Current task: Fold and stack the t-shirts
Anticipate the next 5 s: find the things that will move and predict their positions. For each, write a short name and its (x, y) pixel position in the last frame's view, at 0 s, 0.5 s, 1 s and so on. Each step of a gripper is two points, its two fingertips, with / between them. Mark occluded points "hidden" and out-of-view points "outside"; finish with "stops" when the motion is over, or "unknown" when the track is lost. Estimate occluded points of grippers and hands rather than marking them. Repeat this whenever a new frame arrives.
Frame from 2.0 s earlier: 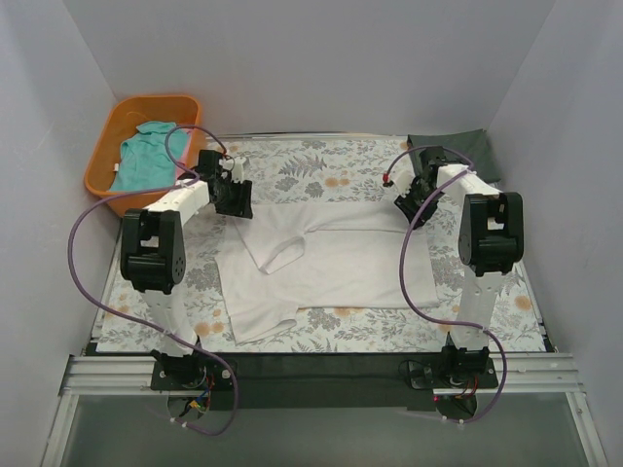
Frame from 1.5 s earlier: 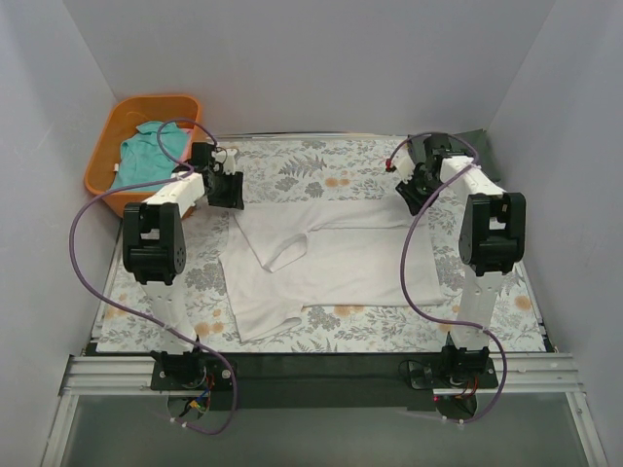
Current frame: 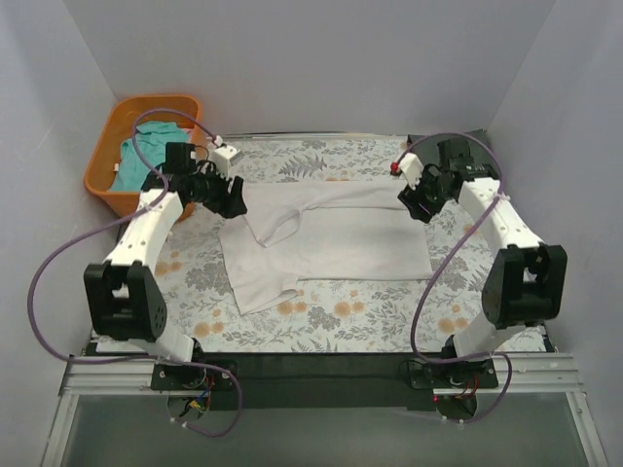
white t-shirt: (319, 237) (319, 237) (319, 237) (318, 242) (319, 236) (321, 225) stops
robot's left gripper: (234, 202)/(247, 211) (231, 267)/(241, 279) (233, 279)/(240, 289) (235, 283)/(236, 285) (229, 286)/(231, 289) (230, 238)/(231, 239) (233, 220)/(235, 222) (236, 210)/(237, 211) (236, 221)/(239, 223) (240, 213)/(248, 221) (245, 239)/(254, 247)
robot's right gripper: (413, 217)/(422, 203) (419, 280)/(424, 267) (424, 274)/(425, 269) (425, 271)/(425, 270) (429, 269)/(429, 269) (424, 232)/(425, 231) (418, 218)/(418, 218) (416, 218)/(417, 218) (415, 224)/(418, 219) (413, 213)/(420, 204) (413, 215)/(419, 207)

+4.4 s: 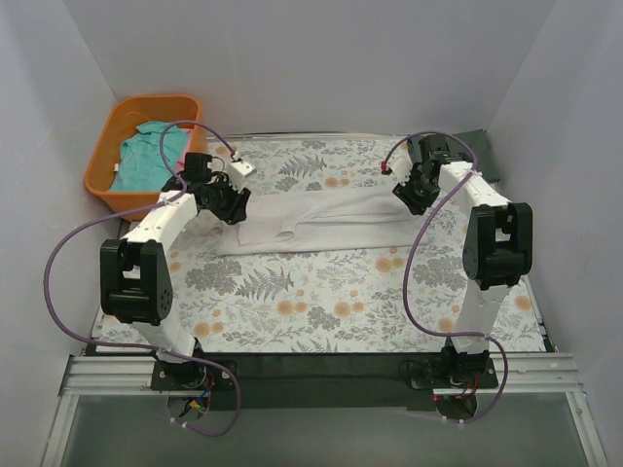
white t-shirt: (321, 222) (321, 222) (321, 222) (321, 222) (320, 221) (319, 221) (318, 219) (317, 235) (317, 246) (320, 249) (321, 252)
robot's left gripper: (238, 211)/(246, 218) (245, 238)/(255, 247) (246, 238)/(252, 243) (250, 228)/(252, 229) (254, 191)/(256, 193) (252, 189)/(260, 194) (276, 208)/(282, 210) (259, 198)/(269, 200) (251, 216)/(260, 218) (273, 191)/(281, 193) (289, 191)/(297, 195)
robot's right gripper: (413, 213)/(420, 205) (413, 215)/(419, 207) (413, 217)/(419, 208) (412, 217)/(419, 209) (411, 219)/(421, 207) (410, 218)/(415, 211) (402, 227)/(405, 224) (392, 276)/(394, 273) (384, 256)/(385, 252) (365, 298)/(367, 295) (361, 281)/(362, 277)

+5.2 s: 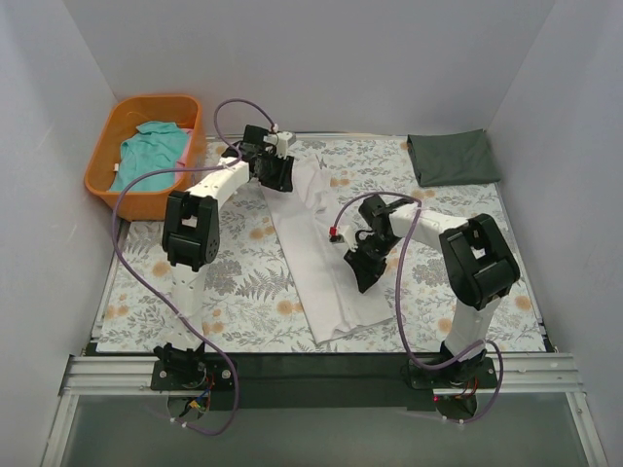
robot's left gripper: (285, 187)/(293, 190) (290, 205)/(298, 208) (281, 190)/(296, 195) (248, 181)/(267, 187) (244, 187)/(263, 193) (243, 192)/(262, 198) (242, 193)/(261, 199) (240, 194)/(259, 201) (240, 199)/(259, 206) (263, 186)/(275, 188) (295, 191)/(299, 190)
robot's right gripper: (360, 292)/(362, 288) (344, 299)/(345, 295) (358, 175)/(364, 172) (339, 189)/(352, 186) (333, 184)/(341, 182) (332, 181)/(332, 181) (318, 183)/(318, 183) (294, 189)/(294, 189) (291, 198)/(292, 198) (304, 185)/(310, 183) (330, 197)/(332, 196)

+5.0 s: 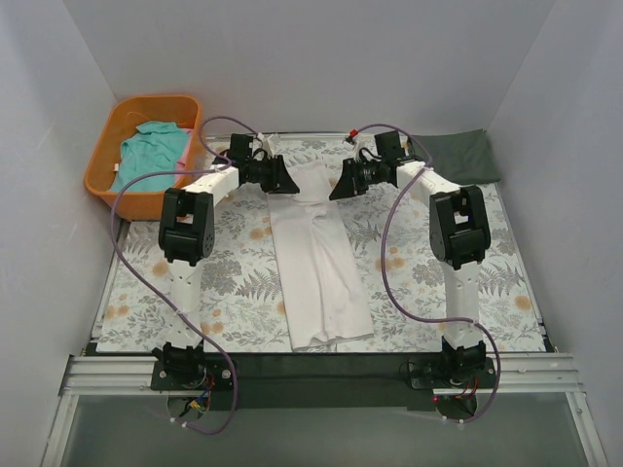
white t-shirt: (316, 259) (313, 241) (313, 238) (312, 233) (308, 223) (307, 220) (307, 220) (307, 220) (307, 220) (307, 223) (307, 211)
robot's left gripper: (295, 191)/(299, 190) (297, 179)/(302, 179) (283, 172)/(293, 174) (284, 210)/(292, 210) (286, 194)/(295, 195) (270, 228)/(278, 244) (276, 281)/(279, 300) (275, 296)/(276, 308) (276, 300)/(276, 303) (275, 295)/(275, 298) (275, 249)/(276, 252)
robot's right gripper: (330, 197)/(332, 197) (349, 225)/(352, 224) (346, 250)/(348, 247) (340, 265)/(342, 263) (332, 256)/(334, 254) (347, 289)/(347, 276) (341, 302)/(339, 291) (335, 305)/(333, 298) (336, 300)/(336, 299) (337, 293)/(337, 293) (334, 248)/(334, 247)

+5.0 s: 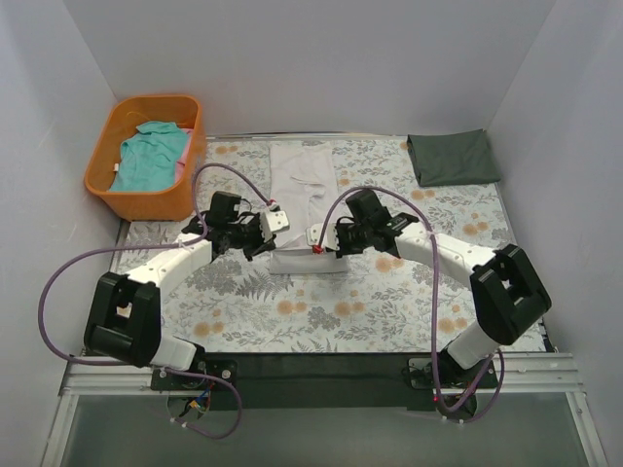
white t-shirt: (307, 211) (306, 204) (305, 198) (305, 194) (305, 193) (305, 193) (305, 193) (305, 195) (307, 202) (310, 210) (314, 218)
robot's left gripper: (275, 246)/(276, 248) (278, 214)/(279, 216) (276, 203)/(277, 205) (274, 198)/(275, 200) (268, 189)/(273, 198) (269, 187)/(276, 195) (281, 198)/(287, 200) (274, 198)/(282, 199) (282, 216)/(290, 225) (277, 250)/(283, 256) (269, 251)/(276, 263)
robot's right gripper: (334, 245)/(334, 245) (330, 214)/(330, 214) (326, 204)/(326, 204) (325, 198)/(325, 197) (324, 194)/(324, 185) (324, 190)/(325, 182) (324, 233)/(325, 231) (325, 240)/(326, 238) (328, 235)/(329, 233) (334, 256)/(335, 255) (350, 267)/(354, 258)

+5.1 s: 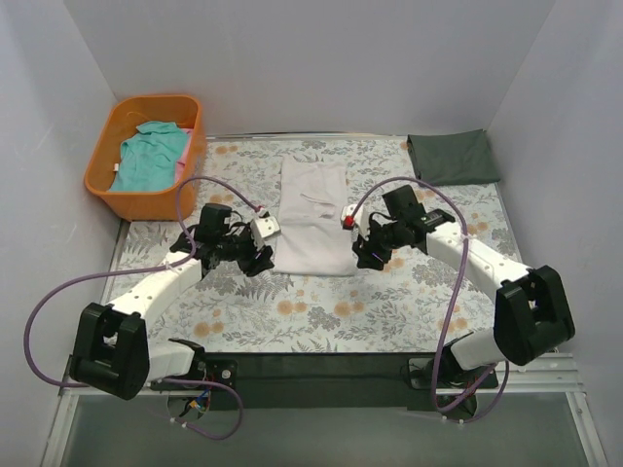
white t-shirt: (314, 220) (314, 220) (314, 220) (314, 222) (313, 231) (307, 255) (304, 268) (303, 258) (299, 247) (295, 243) (294, 245)
robot's left gripper: (268, 251)/(274, 265) (279, 260)/(281, 276) (284, 263)/(285, 273) (284, 267)/(284, 271) (285, 276)/(285, 279) (274, 310)/(274, 314) (275, 301)/(275, 304) (271, 259)/(272, 261) (264, 233)/(265, 234) (259, 234)/(261, 235) (265, 247)/(267, 248)
robot's right gripper: (357, 266)/(360, 252) (346, 275)/(345, 262) (346, 275)/(344, 262) (345, 271)/(345, 270) (350, 280)/(350, 279) (348, 301)/(348, 300) (344, 281)/(344, 281) (340, 237)/(340, 236) (324, 210)/(324, 209) (317, 218)/(317, 217) (333, 254)/(333, 253)

